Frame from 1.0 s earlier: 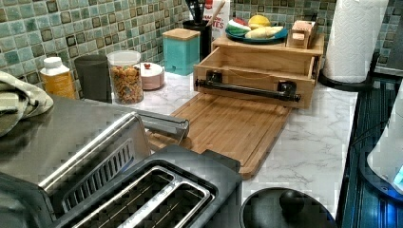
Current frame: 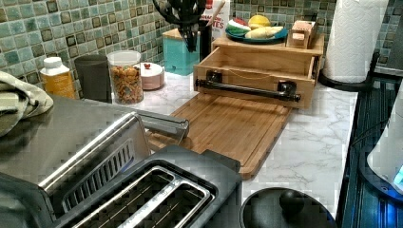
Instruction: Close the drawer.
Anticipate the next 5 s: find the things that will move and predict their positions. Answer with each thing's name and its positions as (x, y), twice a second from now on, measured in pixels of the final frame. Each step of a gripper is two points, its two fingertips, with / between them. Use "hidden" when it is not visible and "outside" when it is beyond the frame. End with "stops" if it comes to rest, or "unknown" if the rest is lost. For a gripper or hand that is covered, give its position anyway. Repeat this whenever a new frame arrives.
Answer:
wooden drawer with black handle: (256, 77) (256, 77) (256, 77) (256, 77) (256, 77) (256, 76) (259, 73) (261, 69) (263, 66) stops
black robot gripper: (190, 52)/(194, 50) (192, 73)/(196, 72) (201, 93)/(205, 92) (216, 107)/(221, 106) (222, 106)/(227, 106) (229, 104)/(234, 103) (233, 99)/(238, 98) (236, 93)/(241, 92) (241, 86)/(245, 85) (245, 80)/(249, 79) (245, 80)/(249, 79)

